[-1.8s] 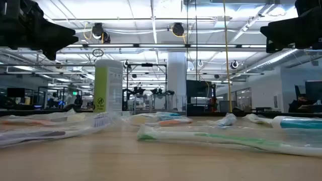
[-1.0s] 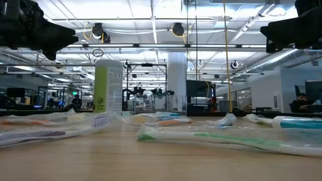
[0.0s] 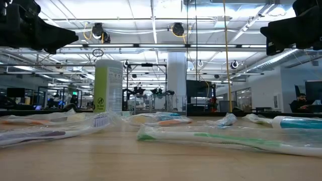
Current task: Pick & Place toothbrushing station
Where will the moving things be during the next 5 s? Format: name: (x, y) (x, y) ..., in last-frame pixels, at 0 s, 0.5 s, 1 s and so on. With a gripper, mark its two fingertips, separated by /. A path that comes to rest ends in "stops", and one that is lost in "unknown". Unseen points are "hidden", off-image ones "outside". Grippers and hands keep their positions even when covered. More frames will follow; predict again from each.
wrapped white and dark purple toothbrush: (54, 117) (54, 117) (54, 117) (54, 117) (54, 117) (54, 117) (54, 117) (54, 117) (55, 117) (65, 109) (111, 67)
robot's left gripper: (78, 37)/(75, 33) (79, 32)/(76, 26) (79, 34)/(76, 27) (79, 28)/(77, 21) (82, 47)/(85, 41) (83, 69)/(88, 65) (63, 105)/(72, 103) (63, 115)/(72, 115) (70, 117)/(73, 117) (81, 113)/(81, 113) (128, 47)/(128, 47)
robot's right gripper: (271, 41)/(264, 44) (271, 42)/(264, 44) (271, 14)/(264, 18) outside outside (211, 35)/(212, 35) (208, 44)/(210, 44) (208, 44)/(209, 45) (211, 71)/(212, 71) (217, 85)/(218, 84) (222, 91)/(223, 91)

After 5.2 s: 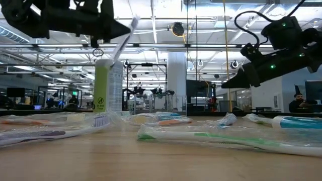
wrapped white and dark purple toothbrush: (124, 43) (148, 61) (147, 82) (148, 91) (149, 96) stops
robot's left gripper: (131, 30)/(131, 30) (156, 46)/(157, 46) (157, 68)/(158, 68) (152, 73)/(153, 74) (150, 57)/(151, 57) (131, 71)/(132, 71) (146, 86)/(146, 86) (151, 100)/(152, 101) (152, 98)/(153, 101) (159, 92)/(161, 94) (164, 88)/(163, 90)

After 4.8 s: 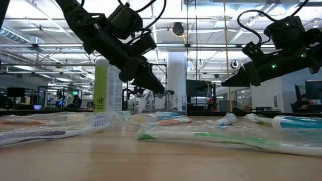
robot's left gripper: (164, 89)/(163, 91) (163, 89)/(163, 89) (161, 103)/(159, 103) (163, 106)/(161, 107) (157, 117)/(155, 118) (161, 114)/(160, 113) (161, 107)/(168, 106) (172, 103)/(181, 104) (160, 111)/(170, 114) (159, 116)/(167, 120) (157, 120)/(165, 123)

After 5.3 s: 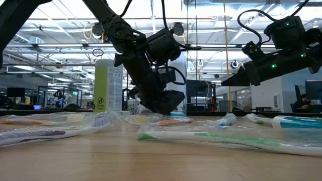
small teal mouthwash bottle: (173, 115) (170, 113) (188, 61) (172, 70) (155, 79) (157, 93) (159, 99) (163, 103) stops
robot's left gripper: (158, 121)/(163, 124) (156, 111)/(159, 113) (175, 59)/(175, 61) (159, 68)/(156, 71) (154, 70)/(149, 72) (157, 82)/(152, 84) (160, 88)/(155, 90) (166, 91)/(159, 94) (168, 81)/(162, 85) (155, 52)/(152, 58) (108, 44)/(111, 44)

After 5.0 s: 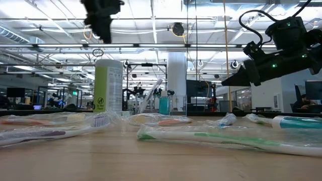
wrapped white and green toothbrush: (263, 120) (263, 120) (263, 120) (263, 120) (263, 120) (263, 121) (260, 117) (255, 111) (213, 53) (182, 57) (180, 85)
robot's left gripper: (108, 44)/(111, 44) (103, 84)/(106, 84) (111, 92)/(113, 91) (111, 92)/(113, 91) (111, 92)/(113, 91) (111, 92)/(113, 91) (111, 92)/(113, 91) (111, 92)/(113, 91) (111, 91)/(114, 91) (116, 87)/(119, 86) (116, 87)/(119, 86)
robot's right gripper: (222, 83)/(224, 83) (221, 81)/(221, 82) (223, 87)/(225, 90) (235, 104)/(237, 107) (249, 113)/(255, 117) (249, 113)/(255, 118) (252, 117)/(256, 121) (232, 92)/(232, 92) (226, 11)/(226, 11) (183, 30)/(183, 30) (179, 64)/(179, 64)

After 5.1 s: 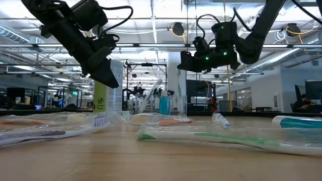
wrapped white and green toothbrush: (180, 91) (177, 94) (174, 97) stops
wrapped white toothbrush: (104, 116) (104, 116) (104, 116) (104, 116) (104, 116) (104, 116) (104, 116) (106, 114) (122, 98) (147, 74) (157, 66)
robot's left gripper: (116, 87)/(119, 86) (116, 87)/(119, 86) (120, 84)/(123, 82) (119, 84)/(124, 82) (119, 104)/(124, 103) (120, 108)/(126, 105) (124, 118)/(130, 116) (127, 116)/(128, 115) (144, 99)/(144, 99) (157, 47)/(157, 47) (166, 55)/(166, 55)
robot's right gripper: (178, 67)/(179, 67) (178, 70)/(182, 71) (196, 96)/(200, 96) (206, 104)/(210, 104) stops

